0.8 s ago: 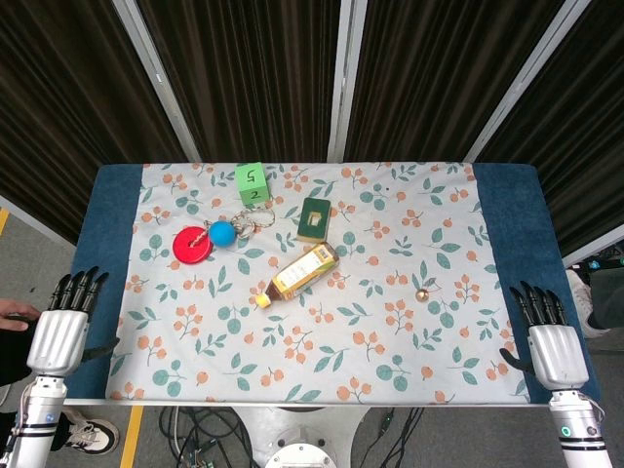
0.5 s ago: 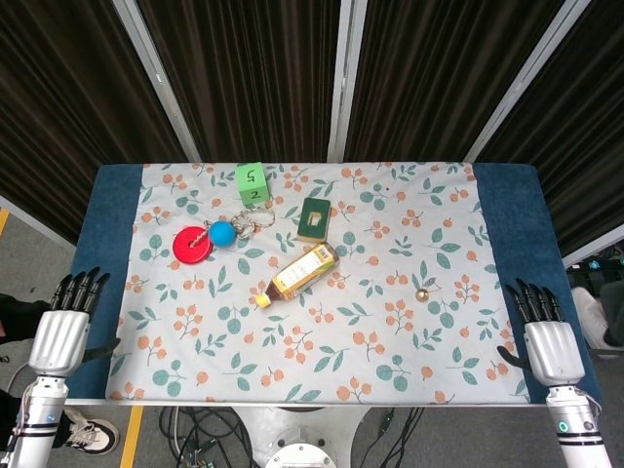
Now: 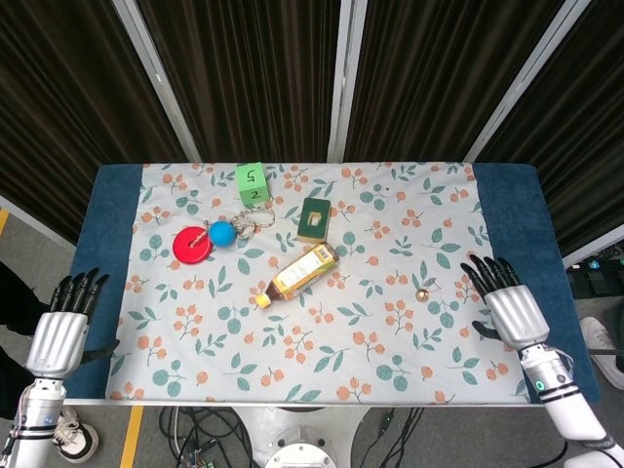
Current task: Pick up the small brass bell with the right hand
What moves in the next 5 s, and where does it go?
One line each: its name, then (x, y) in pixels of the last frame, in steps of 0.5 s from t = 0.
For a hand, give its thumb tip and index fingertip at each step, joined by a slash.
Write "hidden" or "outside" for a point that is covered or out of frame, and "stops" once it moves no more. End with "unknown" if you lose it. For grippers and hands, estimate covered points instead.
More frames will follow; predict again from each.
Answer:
small brass bell: (422, 295) (422, 295) (422, 295) (422, 295) (422, 295) (422, 295) (421, 294) (418, 287) (434, 271) (420, 276) (429, 278)
right robot hand: (473, 323)/(461, 264) (434, 306)/(410, 257) (428, 303)/(413, 272) (424, 299)/(416, 284) (425, 298)/(419, 287) (425, 295)/(421, 290) (425, 293)/(422, 290) (421, 288)/(419, 284) (436, 272)/(434, 267) (430, 274)/(429, 269) (436, 277)/(436, 272)

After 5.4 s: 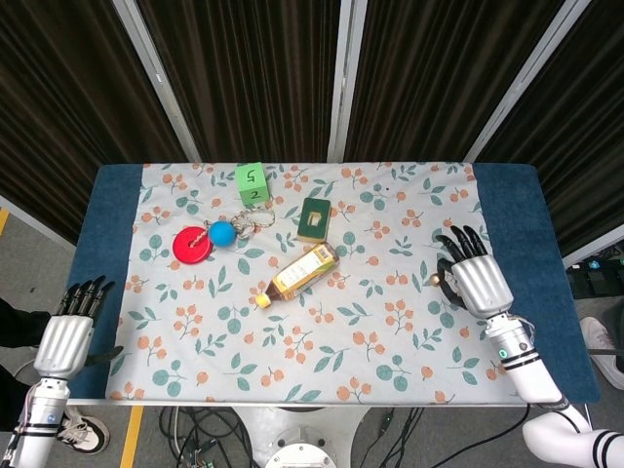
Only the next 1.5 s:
small brass bell: (436, 280) (427, 291) (418, 292) (420, 293)
right robot hand: (442, 280)/(441, 275) (434, 291)/(432, 286) (422, 293)/(420, 289) (423, 293)/(421, 289)

